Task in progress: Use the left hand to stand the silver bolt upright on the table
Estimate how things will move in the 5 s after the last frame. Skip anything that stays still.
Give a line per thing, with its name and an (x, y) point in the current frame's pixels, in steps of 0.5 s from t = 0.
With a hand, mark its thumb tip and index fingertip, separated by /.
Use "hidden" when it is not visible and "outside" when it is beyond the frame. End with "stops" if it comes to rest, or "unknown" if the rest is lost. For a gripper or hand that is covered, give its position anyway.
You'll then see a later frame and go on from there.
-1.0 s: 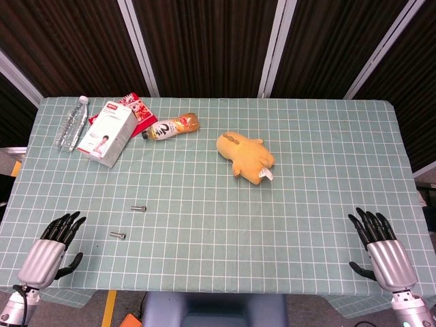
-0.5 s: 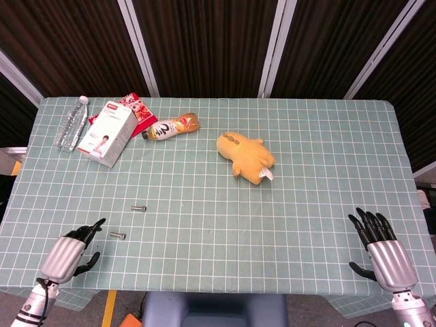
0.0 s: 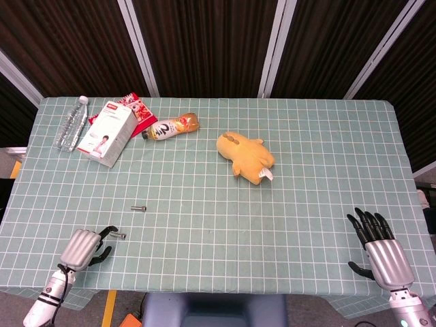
left robot hand: (110, 247)/(117, 230) (112, 240)/(116, 231) (113, 238)/(114, 233) (113, 237)/(114, 232) (120, 240)/(121, 235) (121, 237)/(126, 224) (114, 221)/(119, 207) (130, 212)/(134, 200) (134, 211)/(136, 203) stops

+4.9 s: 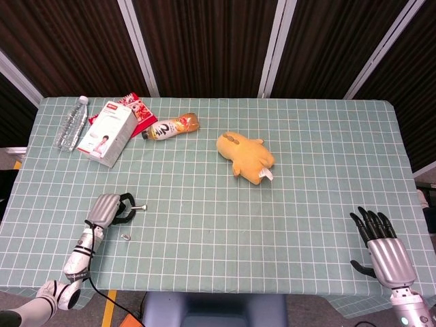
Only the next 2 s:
left robot hand: (134, 210)/(134, 205) (139, 209)/(139, 204) (143, 208)/(143, 202) (139, 211)/(142, 196) (137, 213)/(142, 193)

